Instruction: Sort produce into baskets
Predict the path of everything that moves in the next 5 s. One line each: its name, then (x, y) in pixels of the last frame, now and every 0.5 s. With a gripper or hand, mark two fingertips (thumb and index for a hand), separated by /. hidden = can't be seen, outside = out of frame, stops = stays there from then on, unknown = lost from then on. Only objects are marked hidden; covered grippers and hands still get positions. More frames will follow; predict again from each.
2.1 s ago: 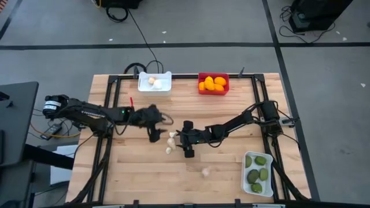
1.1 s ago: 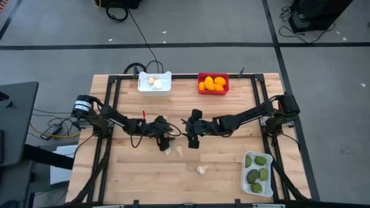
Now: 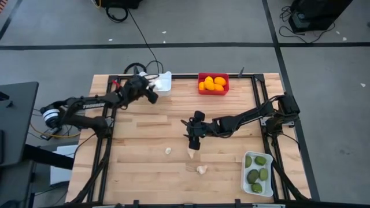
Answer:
small white garlic bulb: (168, 151) (168, 151) (168, 151) (168, 151) (168, 151) (169, 146) (170, 138) (171, 130) hidden (148, 83) (148, 86)
robot's left gripper: (152, 83)/(155, 85) (146, 76)/(152, 79) (156, 84)/(161, 89) (166, 107)/(169, 114) (165, 131)/(166, 139) (169, 144)/(169, 153) (168, 148)/(169, 154) (172, 143)/(172, 145) (160, 93)/(162, 95) (146, 77)/(150, 79) (168, 98)/(170, 103)
robot's right gripper: (184, 134)/(186, 125) (184, 135)/(187, 125) (185, 140)/(188, 131) (185, 147)/(186, 137) (183, 153)/(185, 144) (192, 159)/(195, 150) (192, 161)/(195, 152) (192, 162)/(194, 152) (191, 158)/(194, 149) (189, 149)/(194, 141) (196, 158)/(199, 148)

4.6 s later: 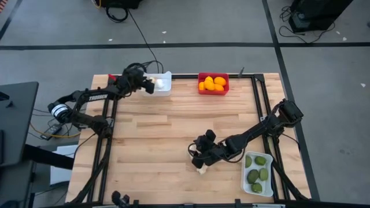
elongated cream garlic bulb: (191, 151) (191, 151) (191, 151) (191, 151) (190, 150) hidden hidden hidden (154, 88) stops
robot's left gripper: (147, 78)/(152, 80) (172, 108)/(172, 114) (185, 135)/(184, 143) (194, 146)/(193, 154) (192, 146)/(190, 155) (185, 140)/(185, 144) (172, 96)/(173, 100) (156, 76)/(160, 81) (176, 105)/(177, 115) (191, 147)/(188, 159) (199, 160)/(195, 172)
robot's right gripper: (189, 150)/(194, 141) (199, 161)/(202, 151) (209, 166)/(211, 156) (214, 164)/(217, 155) (214, 165)/(218, 155) (212, 161)/(216, 152) (203, 166)/(206, 157) (204, 167)/(207, 158) (202, 172)/(204, 163) (206, 177)/(208, 167) (205, 176)/(206, 166)

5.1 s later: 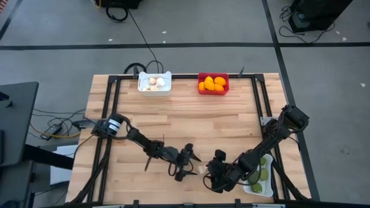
pinkish garlic bulb: (202, 170) (203, 169) (200, 148) hidden hidden hidden (146, 81) stops
robot's left gripper: (201, 162)/(198, 174) (203, 162)/(201, 173) (205, 155)/(204, 157) (182, 96)/(183, 98) (155, 78)/(158, 80) (153, 78)/(159, 83) (156, 99)/(159, 103) (155, 116)/(155, 120) (154, 114)/(154, 119) (153, 117)/(153, 121) (152, 117)/(152, 122)
robot's right gripper: (205, 176)/(206, 166) (206, 176)/(208, 167) (208, 175)/(210, 165) (210, 167)/(213, 158) (209, 163)/(213, 155) (207, 155)/(212, 148) (197, 144)/(199, 139) (198, 135)/(198, 135) (203, 131)/(203, 131) (206, 121)/(206, 121) (209, 119)/(209, 119)

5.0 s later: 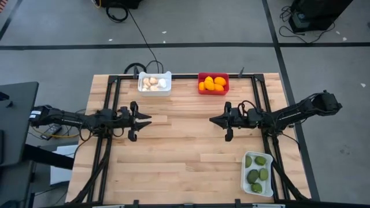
robot's left gripper: (152, 117)/(152, 122) (148, 117)/(148, 121) (145, 117)/(144, 121) stops
robot's right gripper: (209, 119)/(209, 119) (212, 121)/(212, 121) (218, 120)/(218, 120) (218, 122)/(218, 122) (217, 122)/(217, 122) (219, 121)/(219, 121) (224, 120)/(224, 119) (226, 118)/(226, 118) (228, 117)/(228, 117) (230, 113)/(230, 113) (230, 114)/(230, 112)

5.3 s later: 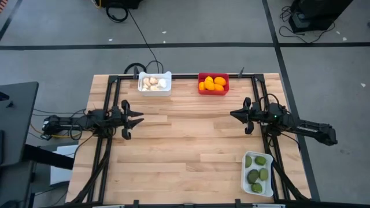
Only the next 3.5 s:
human hand: outside outside outside (0, 207)/(2, 203) (0, 207)/(2, 202) (0, 201)/(11, 194) (0, 203)/(8, 197) (0, 204)/(8, 199)

